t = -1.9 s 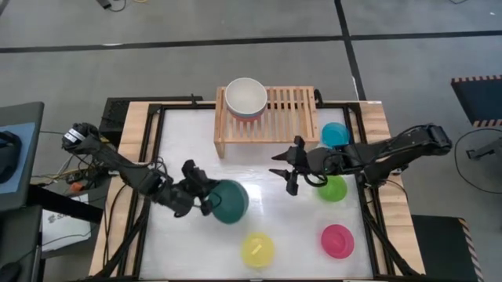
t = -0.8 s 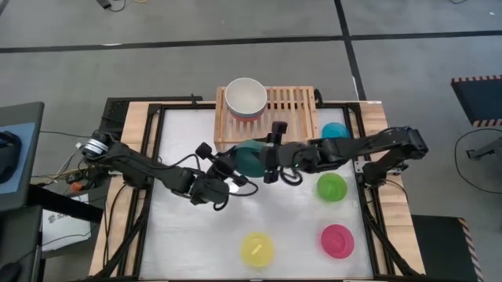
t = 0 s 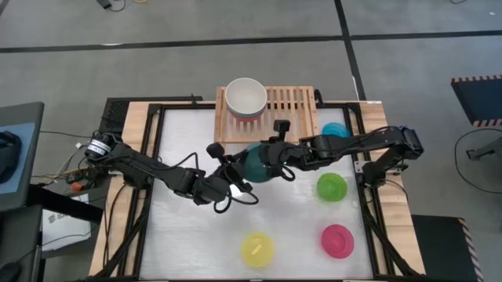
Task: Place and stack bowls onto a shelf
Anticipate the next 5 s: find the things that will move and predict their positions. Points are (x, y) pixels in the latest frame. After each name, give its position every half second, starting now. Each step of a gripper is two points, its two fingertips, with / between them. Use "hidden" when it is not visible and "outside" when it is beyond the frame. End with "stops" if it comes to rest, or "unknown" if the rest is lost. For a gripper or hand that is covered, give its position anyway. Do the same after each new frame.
dark teal bowl: (256, 163) (257, 111) (250, 92) (249, 93) stops
robot's left gripper: (248, 152)/(248, 153) (221, 138)/(230, 148) (219, 151)/(226, 161) (224, 157)/(230, 168) (221, 158)/(227, 168) (229, 165)/(234, 175) (234, 162)/(238, 172) (234, 163)/(239, 174) (237, 167)/(241, 179) stops
robot's right gripper: (263, 139)/(263, 139) (266, 91)/(266, 90) (257, 69)/(257, 69) (251, 83)/(254, 80) (266, 80)/(272, 71) (266, 96)/(270, 88) (270, 101)/(275, 92) (308, 118)/(313, 109) (330, 150)/(337, 143) stops

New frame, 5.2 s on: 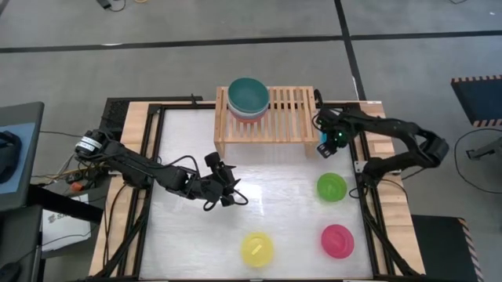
blue translucent bowl: (335, 135) (339, 137) (347, 131) (332, 103) (303, 105) (293, 110) stops
yellow translucent bowl: (257, 250) (257, 250) (257, 250) (257, 250) (257, 250) (257, 250) (257, 250) (257, 250) (257, 250) (263, 238) (270, 223)
robot's left gripper: (237, 167)/(241, 178) (236, 167)/(240, 178) (237, 167)/(240, 178) (238, 164)/(242, 175) (239, 166)/(242, 177) (236, 168)/(239, 179) (241, 194)/(241, 206) (240, 189)/(241, 200) (236, 176)/(241, 186) (236, 177)/(241, 186) (232, 185)/(238, 195)
robot's right gripper: (331, 151)/(339, 146) (335, 149)/(336, 148) (339, 137)/(340, 137) (328, 112)/(328, 111) (298, 123)/(298, 122) (294, 125)/(297, 117) (289, 167)/(291, 157) (270, 203)/(270, 193) (262, 233)/(260, 223) (260, 242)/(259, 232) (265, 228)/(265, 227)

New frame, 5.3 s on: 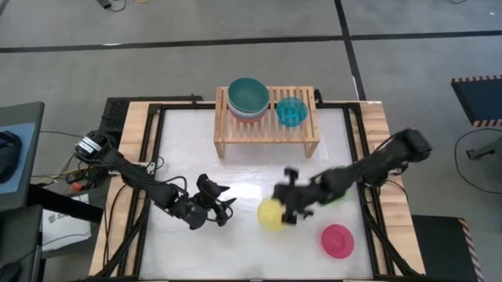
yellow translucent bowl: (274, 214) (295, 112) (292, 106) (294, 105) (294, 106) (292, 110) stops
robot's left gripper: (231, 188)/(237, 198) (245, 191)/(249, 201) (251, 181)/(254, 192) (245, 169)/(249, 180) (244, 156)/(248, 168) (240, 145)/(244, 156) (241, 140)/(245, 151) (242, 141)/(246, 152) (247, 148)/(250, 159) (249, 152)/(253, 164) (248, 157)/(251, 170)
robot's right gripper: (272, 197)/(272, 197) (304, 102)/(304, 101) (300, 95)/(302, 94) (304, 95)/(311, 90) (301, 102)/(306, 98) (299, 85)/(303, 82) (291, 99)/(295, 96) (309, 108)/(313, 103) (317, 173)/(319, 168) (320, 193)/(323, 188) (319, 196)/(323, 190)

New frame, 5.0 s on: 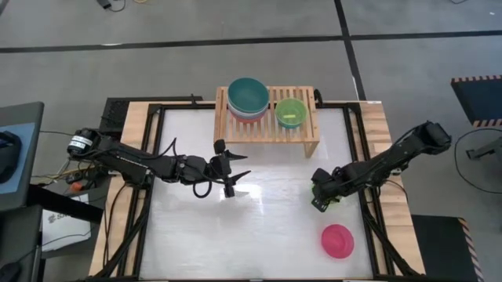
green translucent bowl: (327, 190) (330, 180) (333, 170) (326, 140) (309, 106) (298, 110) (292, 113) stops
robot's right gripper: (319, 196)/(323, 190) (314, 197)/(318, 192) (317, 197)/(318, 197) (326, 154)/(327, 154) (294, 111)/(294, 110) (287, 123)/(287, 121) (289, 121)/(293, 113) (307, 162)/(310, 154) (333, 218)/(334, 209) (333, 228)/(333, 219) (331, 227)/(331, 227)

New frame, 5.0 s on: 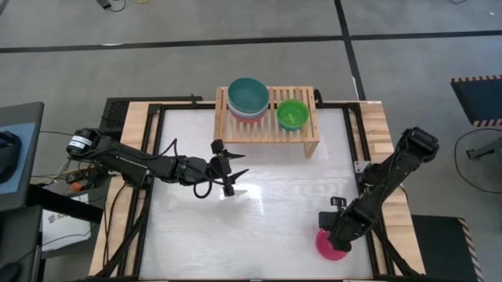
pink translucent bowl: (333, 244) (306, 196) (292, 152) (296, 114) (294, 108) (293, 110) (292, 111) stops
robot's left gripper: (245, 156)/(249, 168) (245, 156)/(249, 168) (245, 156)/(249, 168) (245, 156)/(248, 168) (245, 155)/(248, 168) (245, 156)/(248, 168) (245, 155)/(248, 168) (245, 155)/(248, 168) (243, 152)/(246, 164) (223, 140)/(229, 151) (219, 140)/(226, 150)
robot's right gripper: (331, 227)/(331, 227) (310, 203)/(310, 203) (300, 126)/(301, 125) (308, 98)/(309, 98) (304, 95)/(307, 93) (305, 101)/(308, 100) (303, 91)/(305, 89) (299, 102)/(301, 100) (282, 96)/(283, 94) (249, 95)/(250, 92) (236, 103)/(237, 100)

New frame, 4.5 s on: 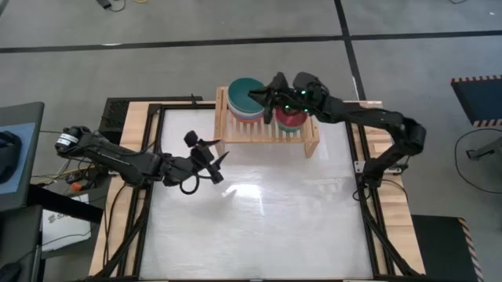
robot's left gripper: (223, 140)/(229, 151) (219, 140)/(226, 150) (218, 139)/(225, 150) (235, 158)/(237, 168) (214, 162)/(214, 162) (195, 163)/(195, 163) (198, 166)/(198, 167) (197, 164)/(197, 164) (194, 165)/(194, 165) (196, 168)/(196, 168) (197, 176)/(197, 176)
robot's right gripper: (249, 95)/(250, 92) (236, 103)/(237, 100) (249, 95)/(250, 94) (269, 142)/(269, 142) (287, 166)/(287, 166) (310, 164)/(310, 164) (315, 171)/(315, 171) (317, 170)/(317, 170) (318, 170)/(318, 170) (315, 170)/(315, 170) (314, 172)/(314, 172)

